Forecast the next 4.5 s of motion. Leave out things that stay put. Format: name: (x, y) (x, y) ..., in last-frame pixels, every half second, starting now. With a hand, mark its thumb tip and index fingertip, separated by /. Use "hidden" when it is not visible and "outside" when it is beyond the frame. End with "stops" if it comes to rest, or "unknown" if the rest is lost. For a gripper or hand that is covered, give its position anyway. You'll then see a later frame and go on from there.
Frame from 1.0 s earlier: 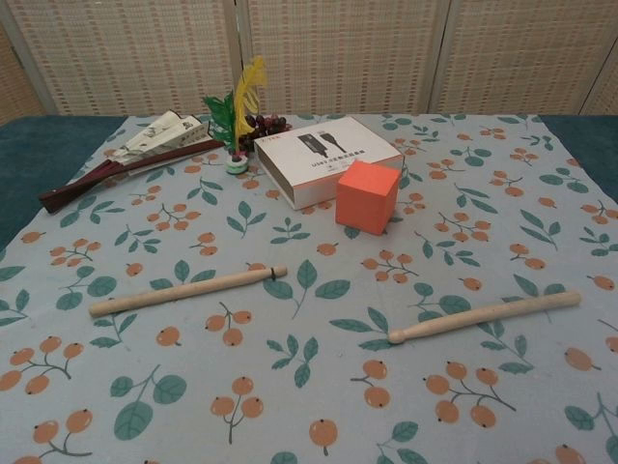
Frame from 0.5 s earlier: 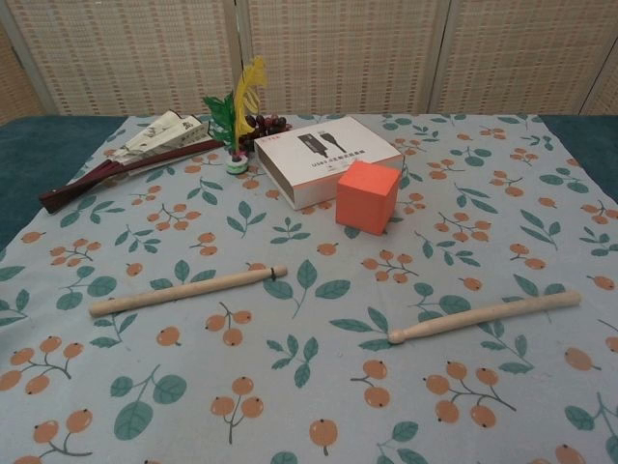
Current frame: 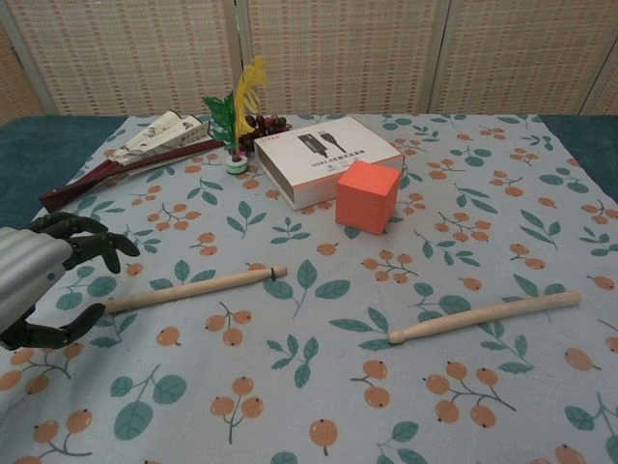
wooden drumstick with black ring: (188, 290) (188, 290) (188, 289) (188, 287) (182, 262) (153, 253) (147, 250) (147, 246) (165, 232) (215, 208)
plain wooden drumstick: (486, 315) (486, 315) (486, 315) (486, 315) (486, 315) (486, 317) (490, 326) (486, 321) (456, 264) (401, 220)
left robot hand: (101, 307)/(116, 271) (130, 314)/(132, 284) (146, 311)/(140, 294) (148, 309)/(134, 296) (139, 287)/(127, 275) (109, 279)/(97, 264) (103, 275)/(92, 262) (103, 271)/(90, 259) (122, 262)/(98, 253) (168, 251)/(137, 248)
right robot hand: outside outside outside outside (616, 290)/(557, 217) (551, 327)/(500, 285) (531, 332)/(508, 312) (527, 330)/(516, 313) (498, 285)/(501, 267) (445, 247)/(455, 230)

